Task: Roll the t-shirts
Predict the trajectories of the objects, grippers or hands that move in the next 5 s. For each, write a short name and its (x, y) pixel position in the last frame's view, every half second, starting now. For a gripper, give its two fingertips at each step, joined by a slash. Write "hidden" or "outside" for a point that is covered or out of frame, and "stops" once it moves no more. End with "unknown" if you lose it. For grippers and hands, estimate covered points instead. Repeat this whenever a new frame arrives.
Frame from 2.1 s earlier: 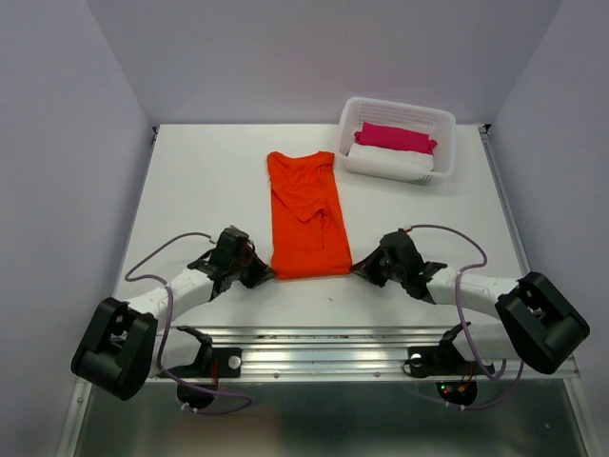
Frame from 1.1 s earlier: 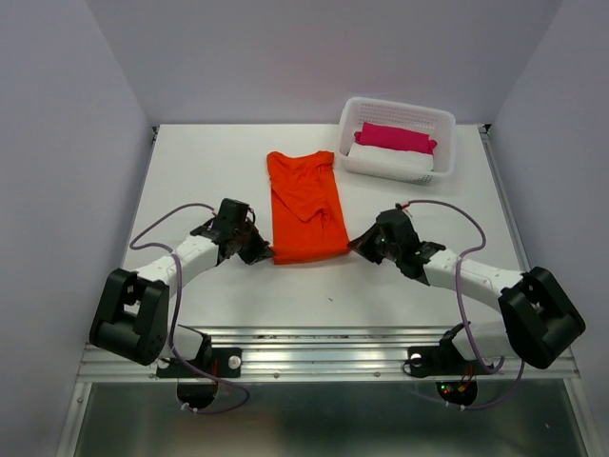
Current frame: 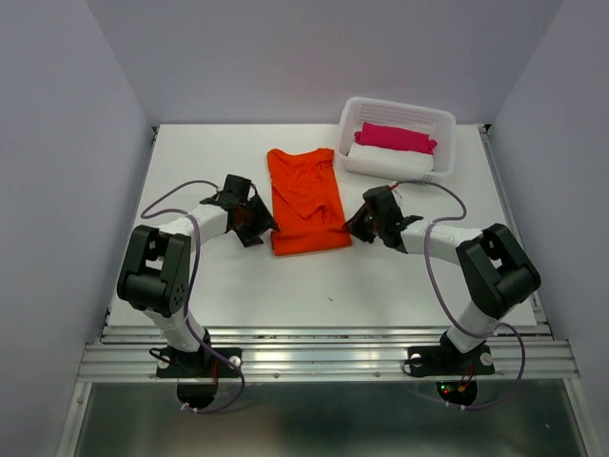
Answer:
orange t-shirt: (306, 203) (306, 203) (306, 203) (306, 201) (306, 201) (307, 201) (310, 219) stops
robot's left gripper: (263, 240)/(278, 229) (260, 221)/(276, 211) (289, 235)/(301, 228) (293, 231)/(304, 225) (288, 227)/(299, 221) (286, 232)/(296, 227) (281, 252)/(291, 247) (274, 229)/(286, 224) (288, 208)/(299, 203) (270, 205)/(280, 200) (244, 199)/(260, 192)
robot's right gripper: (345, 225)/(349, 228) (342, 206)/(358, 216) (327, 232)/(328, 233) (326, 229)/(326, 229) (333, 219)/(333, 219) (337, 225)/(337, 225) (344, 242)/(344, 242) (345, 221)/(346, 222) (336, 217)/(337, 218) (327, 216)/(328, 216) (330, 207)/(343, 209)

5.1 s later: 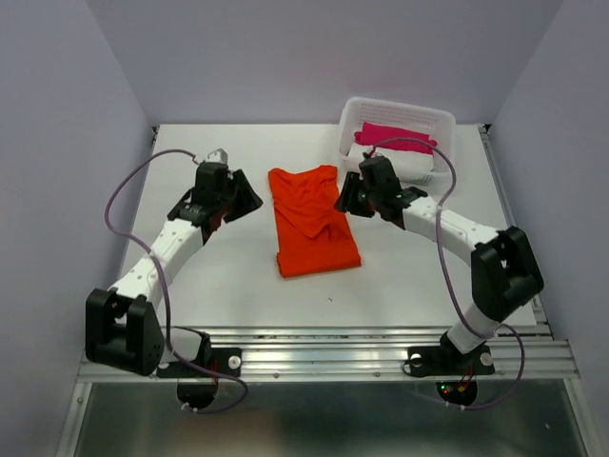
orange t-shirt: (313, 223) (313, 223) (313, 223) (313, 223) (313, 223) (313, 222) (312, 220) (311, 215) (310, 210) stops
robot's left gripper: (246, 209)/(261, 201) (270, 276)/(287, 266) (278, 278)/(288, 270) (281, 277)/(288, 271) (285, 274)/(285, 274) (285, 271)/(285, 271) (288, 265)/(288, 265) (284, 257)/(284, 257) (280, 240)/(280, 240) (270, 231)/(283, 221) (267, 213)/(282, 205)
robot's right gripper: (336, 206)/(349, 209) (355, 259)/(372, 266) (352, 261)/(365, 270) (352, 263)/(359, 268) (356, 264)/(357, 265) (359, 260)/(359, 260) (360, 255)/(360, 255) (358, 240)/(358, 240) (350, 226)/(350, 226) (346, 216)/(347, 216) (345, 208)/(358, 215)

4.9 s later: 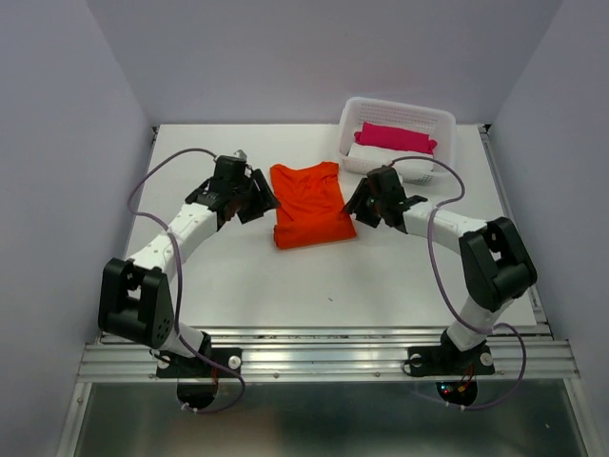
robot's left gripper: (264, 213)/(280, 205) (288, 237)/(299, 231) (292, 221)/(302, 216) (287, 216)/(296, 212) (286, 218)/(294, 214) (290, 229)/(297, 224) (293, 230)/(299, 226) (289, 222)/(296, 218) (289, 177)/(296, 174) (273, 204)/(280, 201) (248, 200)/(261, 196)
robot's right gripper: (344, 209)/(357, 216) (336, 211)/(346, 216) (336, 217)/(345, 222) (327, 208)/(337, 211) (305, 215)/(314, 218) (310, 224)/(315, 227) (343, 222)/(347, 224) (351, 218)/(355, 220) (351, 211)/(356, 212) (346, 210)/(352, 210) (339, 212)/(347, 212)

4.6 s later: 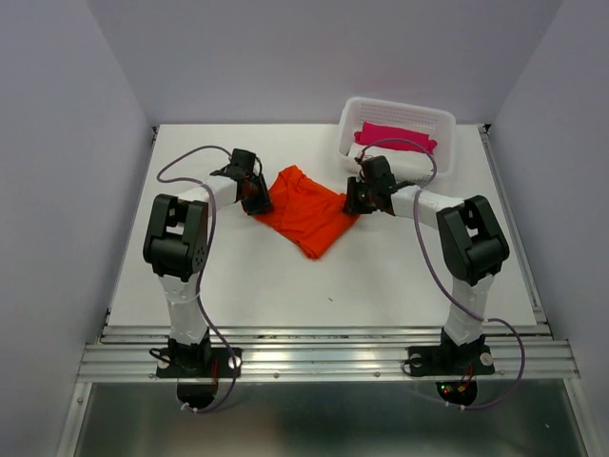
robot's left gripper: (266, 212)/(273, 209) (252, 190)/(267, 187) (310, 226)/(333, 234) (312, 245)/(330, 255) (312, 253)/(318, 257) (317, 253)/(317, 253) (319, 253)/(319, 253) (313, 251)/(323, 257) (312, 245)/(336, 260) (310, 241)/(329, 252) (314, 243)/(330, 253)
robot's right gripper: (344, 212)/(350, 212) (341, 205)/(349, 205) (386, 210)/(404, 219) (384, 217)/(404, 227) (380, 217)/(401, 228) (351, 233)/(369, 247) (335, 220)/(349, 235) (334, 224)/(336, 226) stops

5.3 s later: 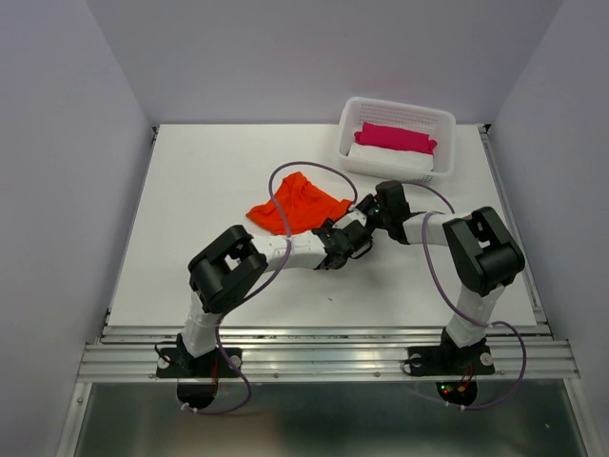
orange t-shirt: (305, 218) (305, 217) (307, 211) (315, 222) (315, 227) (312, 226) (304, 220) (297, 216) (292, 215) (290, 214) (287, 213)
robot's left gripper: (314, 243)/(325, 251) (323, 247)/(323, 247) (325, 239)/(325, 240) (332, 249)/(333, 249) (328, 255)/(329, 255) (325, 254)/(327, 254) (307, 243)/(328, 245) (287, 225)/(304, 225) (280, 223)/(280, 223) (285, 223)/(285, 223) (271, 222)/(271, 222)
robot's right gripper: (335, 222)/(337, 226) (332, 214)/(345, 232) (362, 197)/(377, 219) (371, 201)/(389, 222) (357, 222)/(364, 227) (342, 223)/(345, 225) (336, 216)/(338, 217) (328, 207)/(330, 208) (319, 205)/(321, 206) (308, 202)/(310, 203) (306, 201)/(308, 203)

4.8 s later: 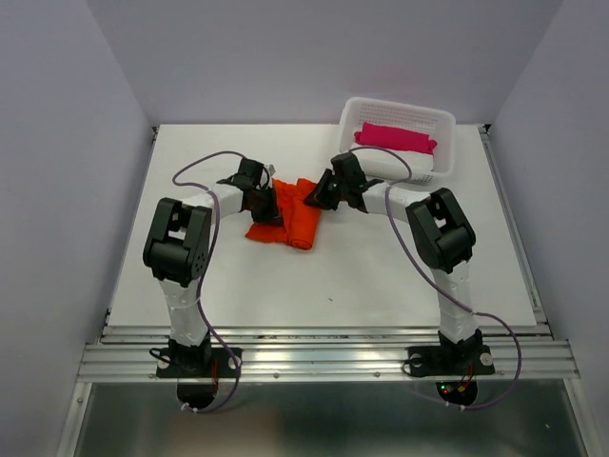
orange t-shirt: (287, 213) (286, 212) (286, 213) (287, 212) (287, 210) (289, 208) (292, 208) (294, 210) (294, 211) (296, 211) (304, 223)
robot's left gripper: (282, 223)/(282, 223) (274, 206)/(274, 206) (313, 230)/(313, 230) (302, 230)/(302, 230) (293, 218)/(293, 218) (288, 218)/(288, 218) (289, 221)/(289, 221) (280, 230)/(280, 230) (283, 201)/(283, 201) (299, 230)/(299, 230) (299, 244)/(299, 244)
robot's right gripper: (306, 201)/(308, 203) (306, 202)/(308, 203) (306, 202)/(309, 203) (309, 201)/(312, 203) (307, 186)/(311, 188) (311, 187)/(314, 189) (325, 192)/(328, 193) (325, 195)/(328, 196) (323, 195)/(327, 197) (320, 191)/(324, 192) (326, 211)/(329, 212)

